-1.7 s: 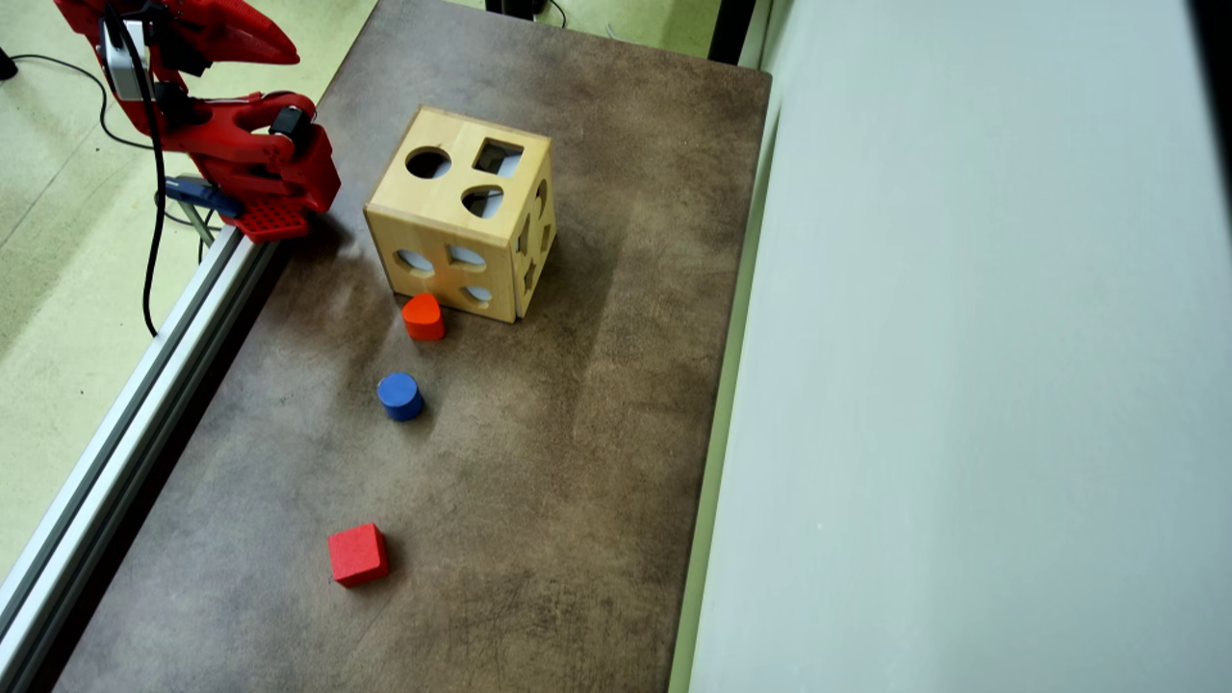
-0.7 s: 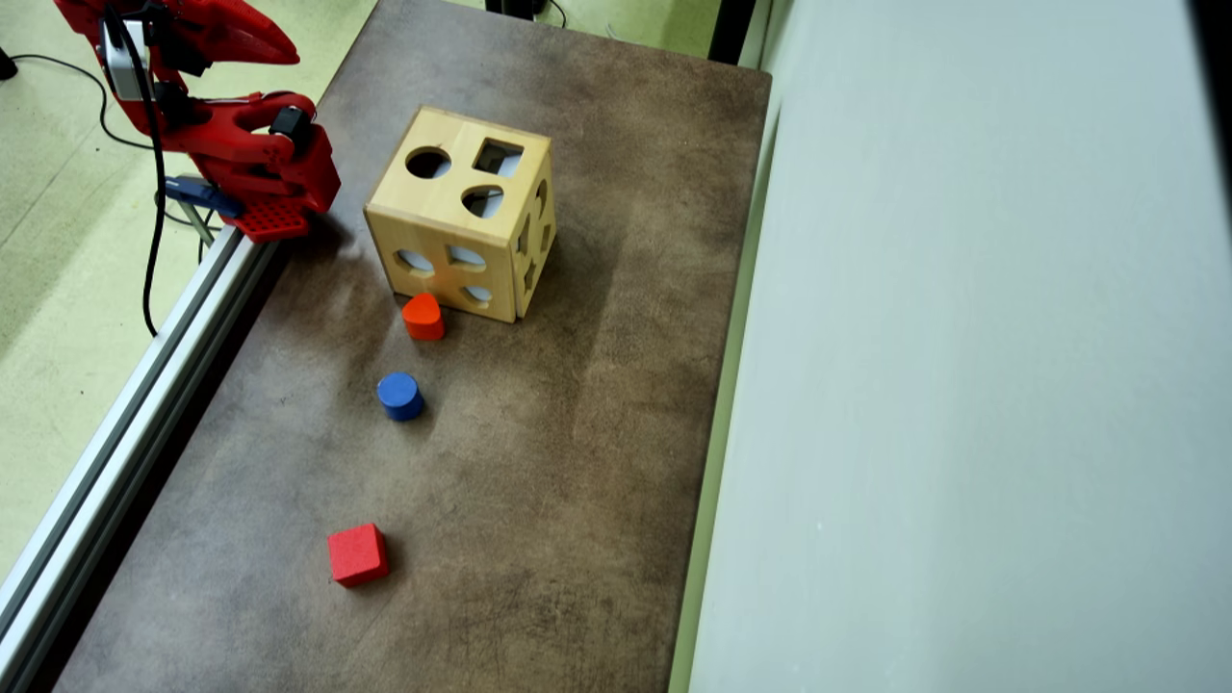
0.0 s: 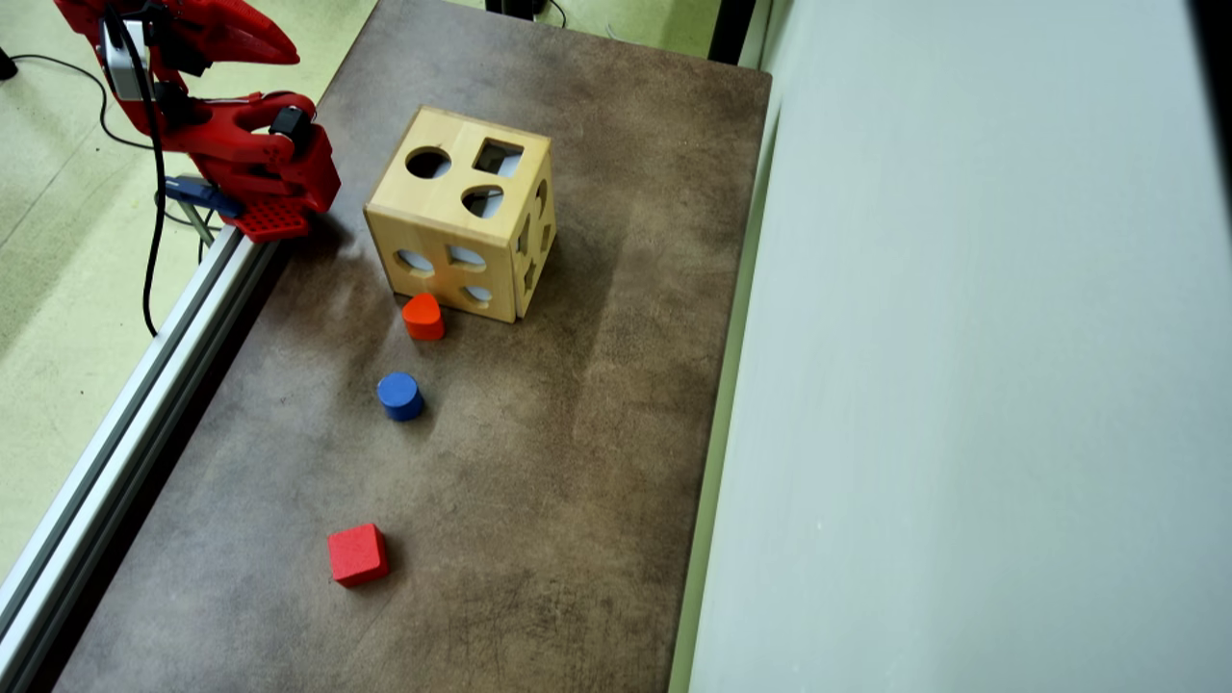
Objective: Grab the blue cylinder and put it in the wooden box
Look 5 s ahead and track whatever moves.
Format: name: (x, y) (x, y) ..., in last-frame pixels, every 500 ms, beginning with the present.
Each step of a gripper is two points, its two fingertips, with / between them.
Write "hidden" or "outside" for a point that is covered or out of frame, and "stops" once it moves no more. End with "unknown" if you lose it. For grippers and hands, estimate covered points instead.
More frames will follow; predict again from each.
gripper: (308, 56)/(308, 57) (308, 56)/(308, 57) (308, 56)/(308, 57) (308, 56)/(308, 57) (351, 55)/(350, 56) (361, 166)/(341, 165) (358, 318)/(338, 305) (372, 344)/(349, 326) (372, 348)/(335, 321) (380, 371)/(343, 345) (382, 373)/(346, 347)

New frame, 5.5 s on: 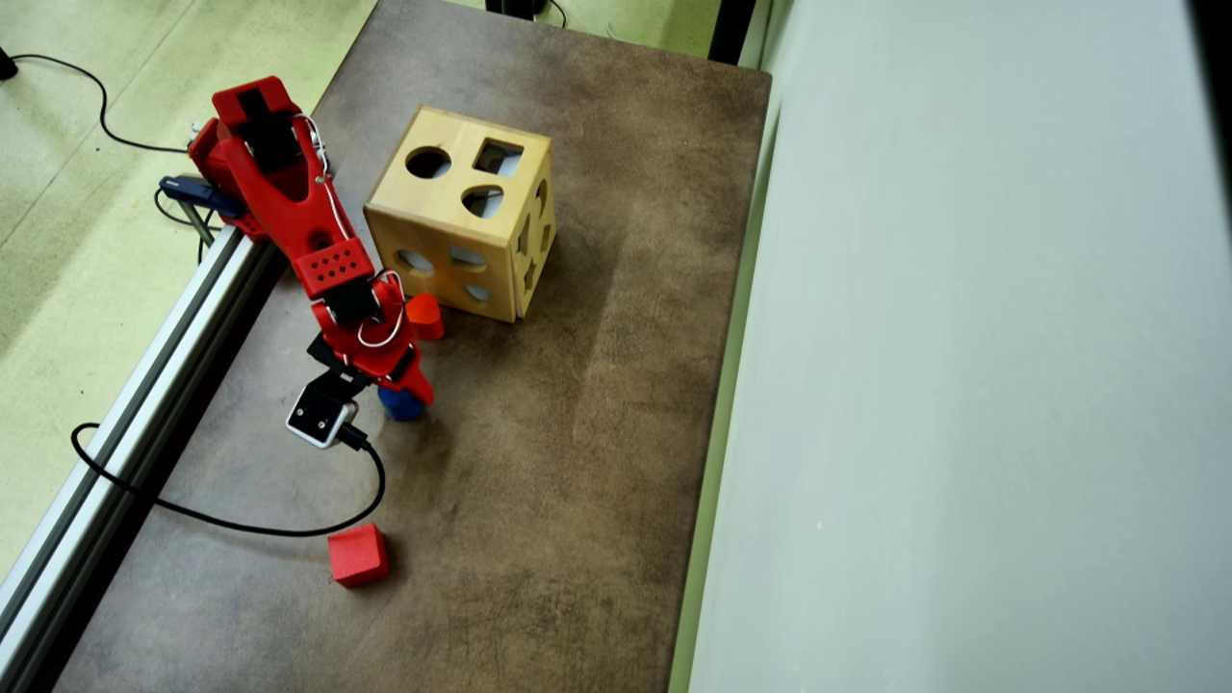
blue cylinder: (400, 397) (400, 397) (399, 397) (397, 396) (395, 395) (397, 394) (405, 373) (417, 293) (427, 180) (427, 151) (425, 135)
gripper: (385, 379)/(351, 354) (387, 384)/(358, 363) (387, 384)/(358, 363) (387, 384)/(364, 368) (387, 384)/(364, 368) (387, 384)/(366, 369) (396, 381)/(374, 368) (416, 297)/(391, 292) (423, 179)/(397, 183) (416, 145)/(390, 146) (421, 134)/(394, 133)

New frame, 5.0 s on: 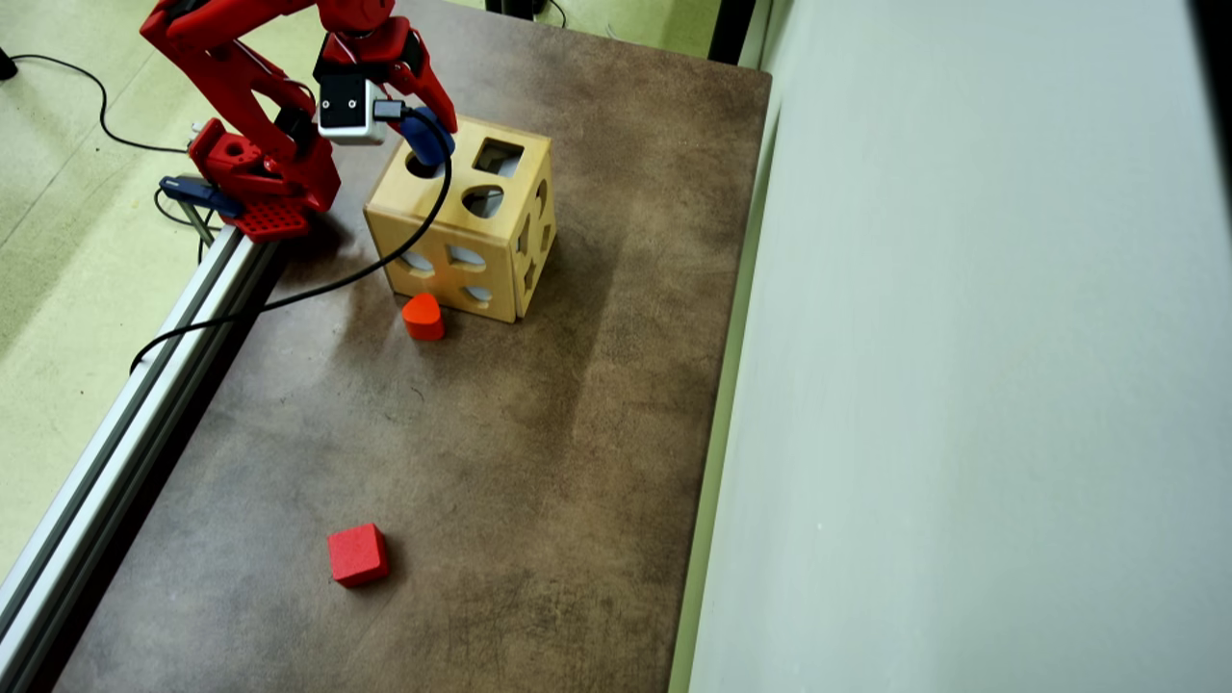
gripper: (421, 134)/(394, 133) (419, 127)/(392, 127) (415, 131)/(388, 131) (413, 141)/(385, 138) (408, 147)/(380, 143) (408, 145)/(381, 142) (410, 139)/(382, 138) (410, 140)/(382, 138) (410, 140)/(370, 137) (413, 137)/(374, 135) (406, 58)/(377, 77)

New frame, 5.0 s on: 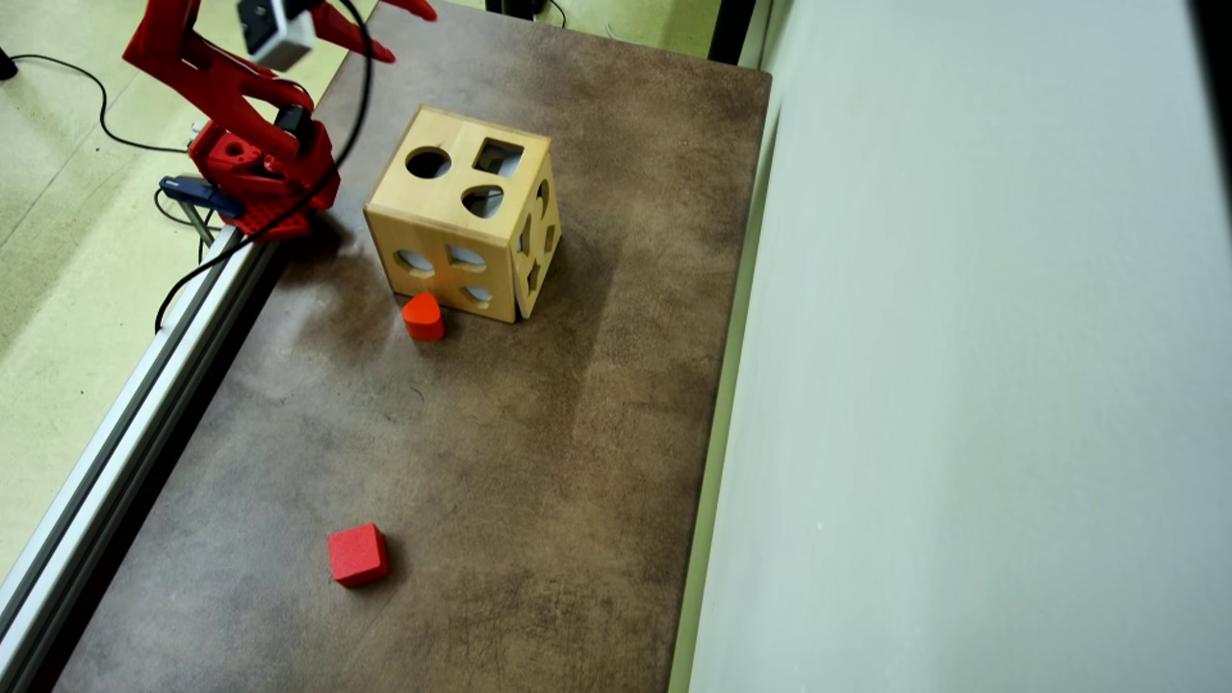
gripper: (406, 58)/(377, 77) (319, 2)/(313, 36) (306, 3)/(304, 38) (294, 11)/(297, 41) (309, 53)/(308, 72) (306, 54)/(306, 54) stops

